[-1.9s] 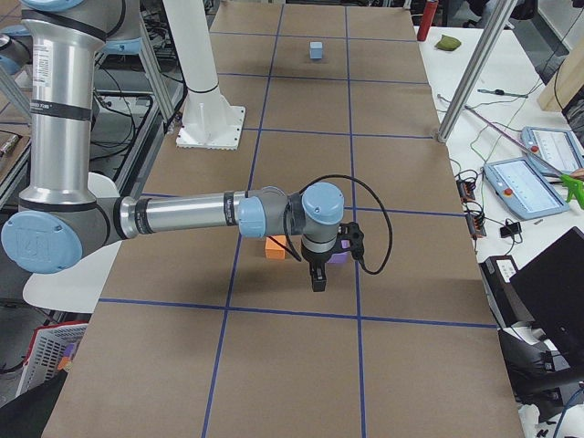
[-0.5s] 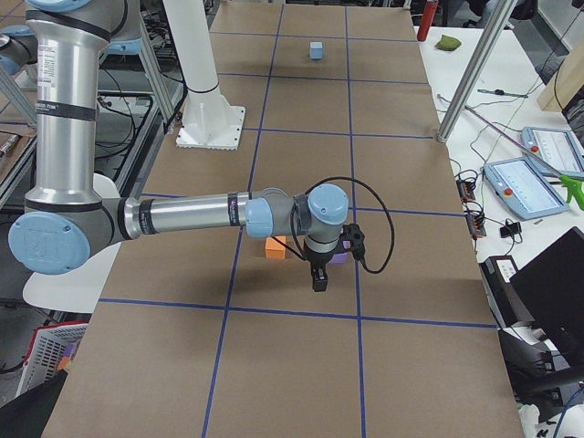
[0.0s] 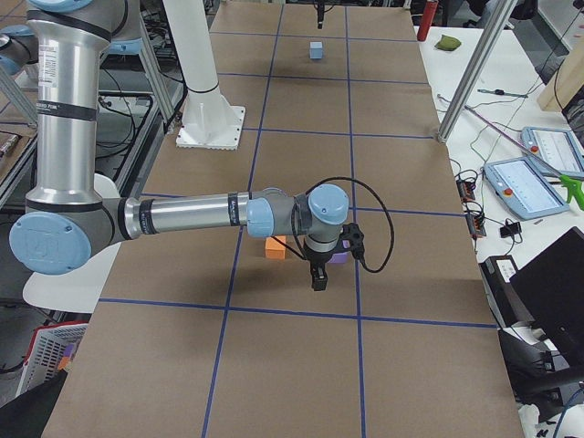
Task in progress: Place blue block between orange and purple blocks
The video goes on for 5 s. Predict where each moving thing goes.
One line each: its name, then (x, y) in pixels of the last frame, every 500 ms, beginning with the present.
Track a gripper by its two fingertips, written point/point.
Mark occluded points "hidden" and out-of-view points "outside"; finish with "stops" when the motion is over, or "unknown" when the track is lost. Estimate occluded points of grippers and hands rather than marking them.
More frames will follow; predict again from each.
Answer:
light blue block: (316, 50) (316, 50) (316, 50) (316, 50) (316, 50) (316, 51) (317, 56) (317, 71) (307, 118) (306, 132) (305, 147)
robot's left gripper: (317, 23)/(317, 29) (313, 35)/(314, 41) (316, 41)/(317, 49) (315, 44)/(315, 53) (313, 47)/(313, 55) (312, 49)/(312, 57) (317, 52)/(317, 57) (313, 73)/(311, 77) (306, 121)/(305, 128) (306, 148)/(305, 156) (304, 154)/(302, 163)
robot's right gripper: (311, 257)/(316, 286) (310, 257)/(315, 286) (310, 256)/(315, 285) (309, 255)/(315, 284) (309, 256)/(314, 284) (308, 256)/(314, 285) (309, 255)/(314, 284) (309, 252)/(314, 281) (310, 250)/(316, 279) (312, 247)/(319, 276) (313, 245)/(320, 274)

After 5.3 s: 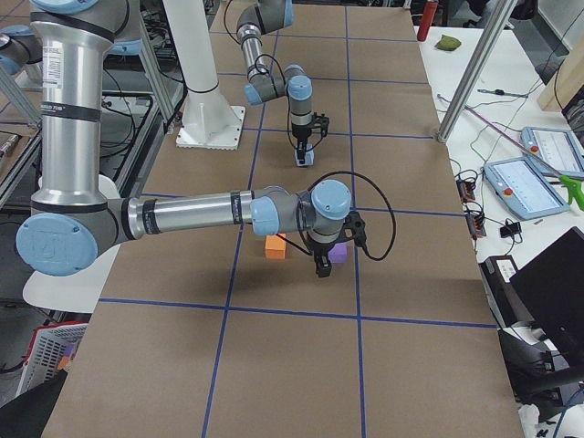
robot's left gripper: (304, 155)/(302, 164) (304, 151)/(302, 164) (307, 128)/(306, 141) (315, 98)/(314, 109) (319, 63)/(315, 73) (317, 55)/(312, 64) stops
robot's right gripper: (313, 242)/(319, 271) (313, 238)/(320, 267) (317, 230)/(324, 259) (323, 204)/(326, 231) (319, 160)/(316, 182) (311, 131)/(307, 148) (311, 136)/(306, 152) (310, 146)/(305, 160) (309, 151)/(304, 165) (306, 156)/(302, 168) (310, 152)/(308, 162)

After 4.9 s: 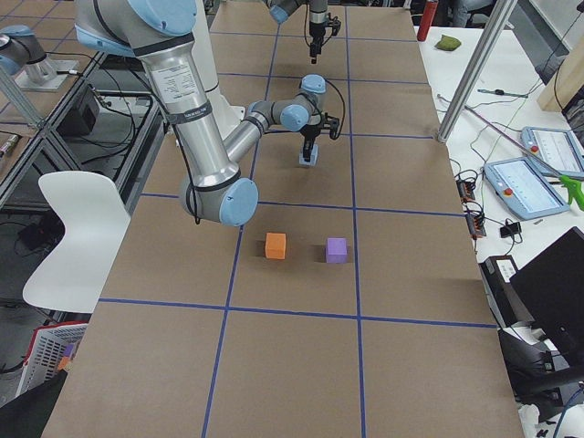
light blue block: (308, 154) (306, 184) (304, 214) (304, 232) (305, 238) (307, 244) stops
robot's right gripper: (309, 153)/(307, 162) (311, 174)/(309, 185) (307, 212)/(305, 224) (302, 233)/(300, 246) (303, 241)/(302, 254) (307, 242)/(306, 255) (307, 243)/(306, 256) (305, 243)/(305, 256) (305, 243)/(304, 256) (306, 237)/(304, 258) (307, 224)/(307, 245)

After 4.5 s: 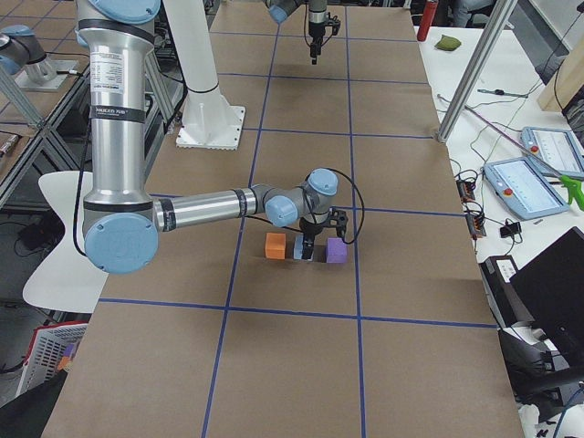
robot's left gripper: (317, 56)/(312, 65) (316, 54)/(312, 63) (316, 43)/(312, 52) (320, 20)/(315, 30) outside/(319, 4) outside outside outside outside outside outside
robot's right gripper: (306, 237)/(305, 258) (307, 223)/(307, 245) (312, 220)/(311, 243) (319, 231)/(319, 258) (306, 250)/(306, 280) (298, 256)/(297, 287) (298, 253)/(300, 283) (304, 257)/(307, 287) (305, 256)/(309, 285) (305, 254)/(310, 283) (310, 248)/(315, 276)

